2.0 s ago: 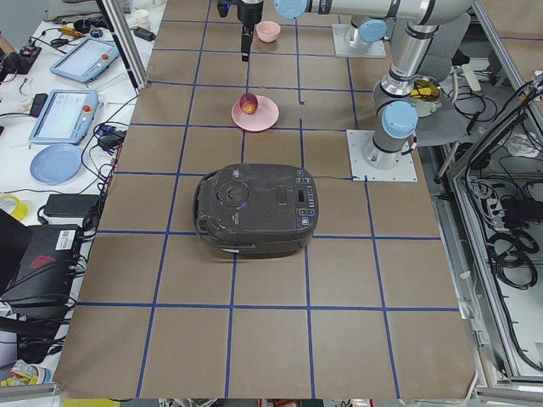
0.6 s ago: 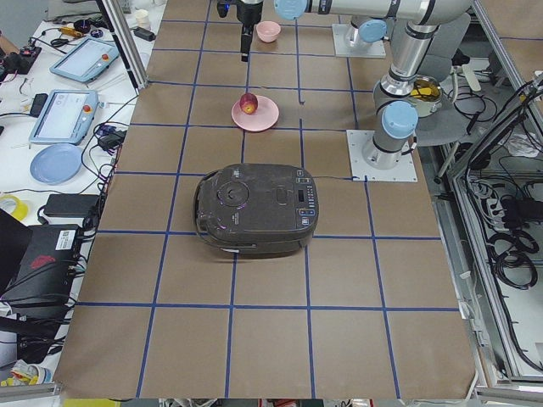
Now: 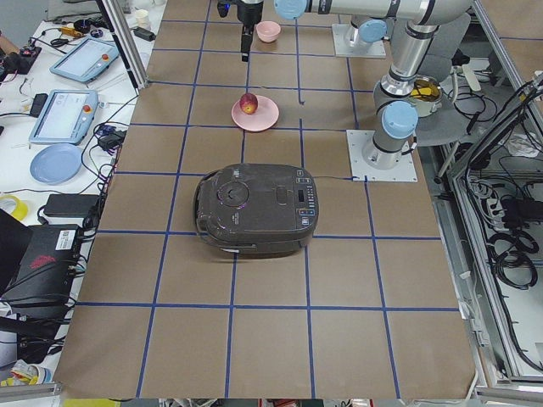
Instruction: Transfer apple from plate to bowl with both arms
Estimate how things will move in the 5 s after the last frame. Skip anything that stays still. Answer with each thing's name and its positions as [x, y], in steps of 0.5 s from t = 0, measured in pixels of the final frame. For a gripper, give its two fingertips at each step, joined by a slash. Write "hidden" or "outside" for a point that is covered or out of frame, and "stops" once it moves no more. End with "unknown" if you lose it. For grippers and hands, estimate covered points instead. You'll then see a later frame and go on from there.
left gripper: [244, 61]/[246, 53] [245, 61]/[246, 54] [245, 62]/[246, 54] [245, 63]/[246, 55] [244, 64]/[245, 56] [244, 68]/[245, 60] [245, 81]/[245, 72] [246, 93]/[246, 84] [246, 104]/[246, 95] stops
right gripper: outside outside outside outside outside outside outside [266, 14]/[266, 9] [268, 23]/[267, 18] [269, 33]/[267, 29] [269, 43]/[268, 39]

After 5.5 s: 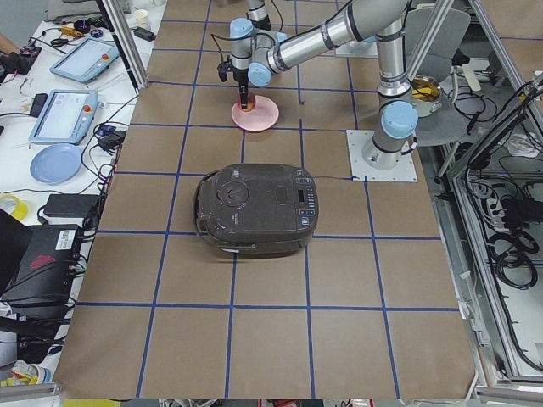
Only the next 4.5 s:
red apple: [246, 102] [245, 91] [247, 79] [259, 67] [271, 55] [273, 55] [273, 58] stops
left gripper: [244, 108]/[244, 98] [243, 97]/[243, 87] [246, 85]/[246, 76] [257, 73]/[258, 64] [269, 60]/[270, 51] [271, 59]/[271, 50] [269, 60]/[270, 51] [264, 63]/[264, 54] [254, 67]/[255, 58] [245, 71]/[246, 63]

